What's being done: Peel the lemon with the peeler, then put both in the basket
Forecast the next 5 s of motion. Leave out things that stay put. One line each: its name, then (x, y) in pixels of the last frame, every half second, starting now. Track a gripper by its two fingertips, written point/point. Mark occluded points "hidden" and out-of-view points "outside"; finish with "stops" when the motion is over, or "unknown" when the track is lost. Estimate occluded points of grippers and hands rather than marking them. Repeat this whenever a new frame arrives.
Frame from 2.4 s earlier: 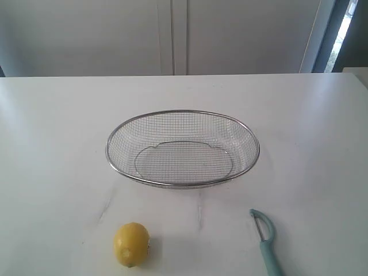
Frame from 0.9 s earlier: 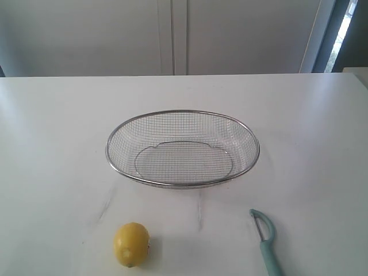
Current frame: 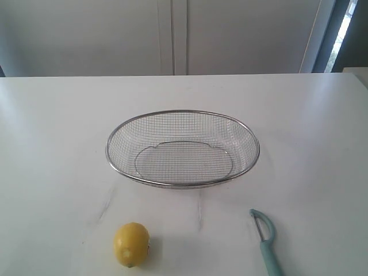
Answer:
robot's right gripper: outside outside outside outside (328, 136)/(328, 136) (292, 195)/(292, 195) (296, 253)/(296, 253) (273, 250)/(273, 250) (259, 251)/(284, 250) (257, 259)/(290, 255) outside/(296, 271)

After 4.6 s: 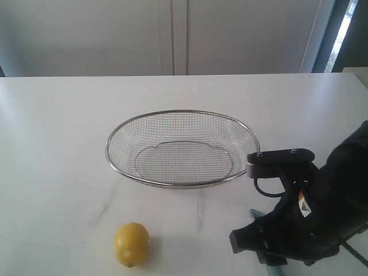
teal peeler: (267, 248) (267, 248) (267, 248) (267, 248) (267, 248) (267, 221) (268, 177) (269, 133) (250, 133) (247, 118) (247, 117)
robot's right gripper: (257, 257)/(290, 252) outside/(293, 271) (256, 272)/(286, 266) outside outside outside (269, 248)/(288, 244) (269, 161)/(286, 153) (254, 159)/(266, 151) (250, 144)/(262, 136) (250, 143)/(261, 135)

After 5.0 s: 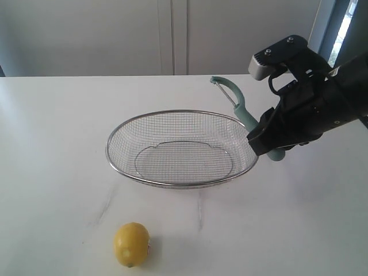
robot's left gripper: outside outside outside outside outside outside outside outside outside (15, 176)/(17, 177) (126, 217)/(128, 218)

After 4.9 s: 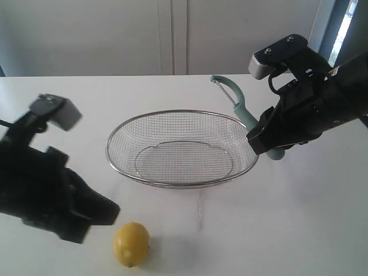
yellow lemon: (132, 244) (132, 244) (132, 244) (132, 244) (132, 244) (132, 244) (132, 246) (134, 245) (133, 174) (99, 160) (93, 144)
robot's left gripper: (112, 214)/(114, 215) (109, 222)/(111, 222) (90, 228)/(146, 224) (97, 235)/(152, 227) (111, 237)/(166, 239) (111, 241)/(165, 243) (114, 247)/(161, 247) (126, 248)/(162, 258) (127, 166)/(157, 193) (92, 151)/(123, 181) (91, 121)/(120, 160)

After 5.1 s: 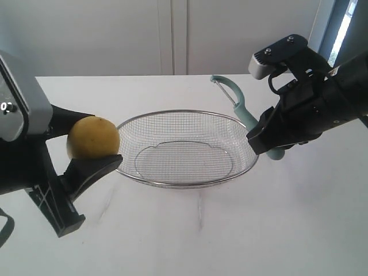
yellow lemon: (93, 141) (108, 132) (108, 129) (110, 130) (113, 136) stops
teal peeler: (247, 116) (228, 121) (174, 172) (151, 172) (148, 172) (147, 169) (147, 164) (152, 159) (157, 132) (181, 118) (184, 140)
robot's left gripper: (91, 122)/(120, 160) (104, 110)/(133, 148) (104, 109)/(134, 145) (104, 112)/(136, 143) (108, 118)/(139, 149) stops
robot's right gripper: (250, 142)/(261, 134) (226, 143)/(238, 140) (174, 192)/(185, 190) (148, 195)/(159, 195) (145, 195)/(156, 195) (144, 190)/(155, 190) (143, 186)/(154, 186) (149, 182)/(160, 182) (149, 163)/(159, 163) (190, 132)/(200, 129) (186, 163)/(197, 163)

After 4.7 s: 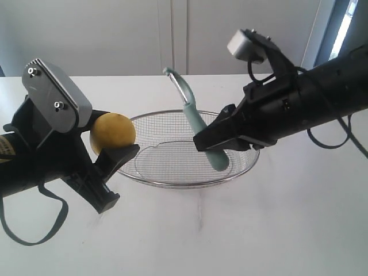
teal peeler: (196, 120) (175, 153) (157, 167) (149, 167) (149, 160) (148, 151) (147, 142) (156, 130) (171, 134) (180, 161) (148, 170)
robot's right gripper: (194, 145)/(205, 142) (176, 174)/(186, 174) (149, 191)/(160, 191) (145, 188)/(156, 188) (145, 181)/(155, 180) (145, 181)/(155, 179) (145, 171)/(156, 169) (144, 162)/(154, 159) (189, 142)/(199, 141) (177, 176)/(185, 179) (145, 194)/(154, 197)

